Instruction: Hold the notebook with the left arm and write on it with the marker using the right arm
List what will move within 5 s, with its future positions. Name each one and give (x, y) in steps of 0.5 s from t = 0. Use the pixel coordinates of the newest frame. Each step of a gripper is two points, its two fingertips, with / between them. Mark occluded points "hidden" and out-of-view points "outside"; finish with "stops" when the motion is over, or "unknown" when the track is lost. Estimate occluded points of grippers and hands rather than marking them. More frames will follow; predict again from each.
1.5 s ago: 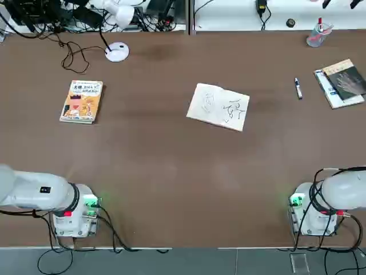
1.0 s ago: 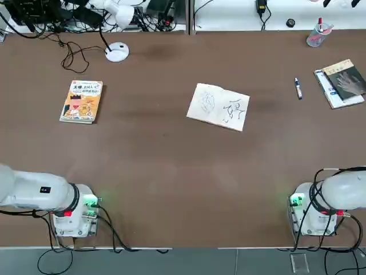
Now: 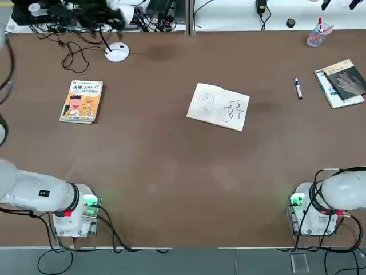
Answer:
left gripper: (94, 38)/(121, 38) (129, 53)/(155, 53) (165, 69)/(189, 69) (179, 82)/(202, 82) (187, 93)/(209, 93) (190, 99)/(211, 100) (193, 104)/(213, 106) (193, 107)/(213, 110) (191, 105)/(209, 109) stops
right gripper: (323, 10)/(351, 9) (323, 10)/(351, 10) (322, 11)/(350, 10) (322, 12)/(350, 11) (321, 13)/(349, 12) (320, 14)/(348, 13) stops

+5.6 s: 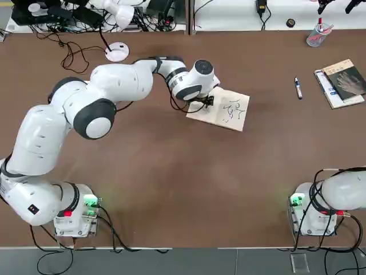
right gripper: (320, 14)/(347, 13) (320, 14)/(347, 13) (318, 15)/(346, 14) (316, 19)/(341, 17) (313, 25)/(337, 22) (310, 38)/(332, 34) (307, 50)/(327, 46) (304, 62)/(322, 57) (298, 72)/(315, 69) (296, 77)/(312, 74) (295, 81)/(311, 78)

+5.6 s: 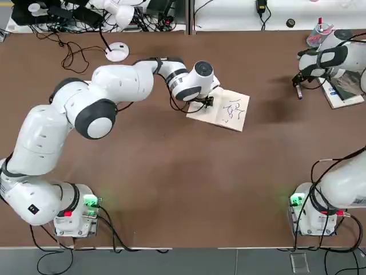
blue and white marker: (298, 88) (298, 88) (298, 88) (298, 88) (299, 89) (302, 88) (301, 89) (293, 90) (281, 92) (274, 90) (266, 85)
right gripper: (294, 86)/(308, 82) (292, 88)/(306, 85) (291, 89)/(304, 86) (292, 90)/(302, 87) (295, 89)/(301, 87) (299, 88)/(304, 87) (298, 88)/(303, 87) (291, 88)/(296, 87) (279, 89)/(284, 89) (272, 87)/(276, 89) (264, 82)/(268, 84)

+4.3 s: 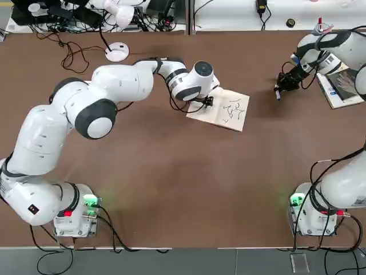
blue and white marker: (277, 92) (270, 87) (261, 80) (250, 73) (243, 71) (241, 78) (240, 87) (238, 96) (236, 104) (236, 108) (236, 113)
right gripper: (274, 89)/(280, 91) (267, 84)/(271, 86) (258, 78)/(262, 81) (248, 72)/(250, 76) (241, 68)/(242, 74) (240, 77)/(240, 82) (240, 84)/(239, 90) (238, 95)/(237, 100) (237, 101)/(235, 107) (236, 105)/(235, 110) (237, 111)/(236, 116)

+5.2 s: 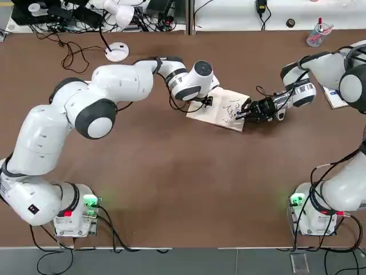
blue and white marker: (236, 116) (235, 116) (235, 116) (234, 117) (234, 118) (233, 119) (233, 121) (232, 121) (230, 119) stops
right gripper: (237, 113)/(236, 119) (237, 114)/(236, 119) (237, 114)/(236, 120) (236, 116)/(235, 121) (236, 117)/(235, 122) (235, 118)/(234, 123) (234, 119)/(234, 124) (233, 120)/(233, 124) (231, 118)/(231, 123) (230, 117)/(229, 122) (230, 116)/(229, 121)

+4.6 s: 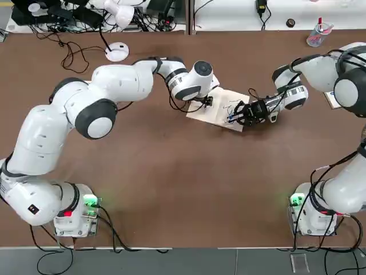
blue and white marker: (228, 118) (228, 116) (229, 115) (230, 114) (232, 112) (234, 111) stops
right gripper: (229, 117)/(229, 122) (230, 115)/(229, 120) (230, 114)/(229, 119) (231, 112)/(231, 117) (232, 111)/(233, 116) (234, 110)/(235, 115) stops

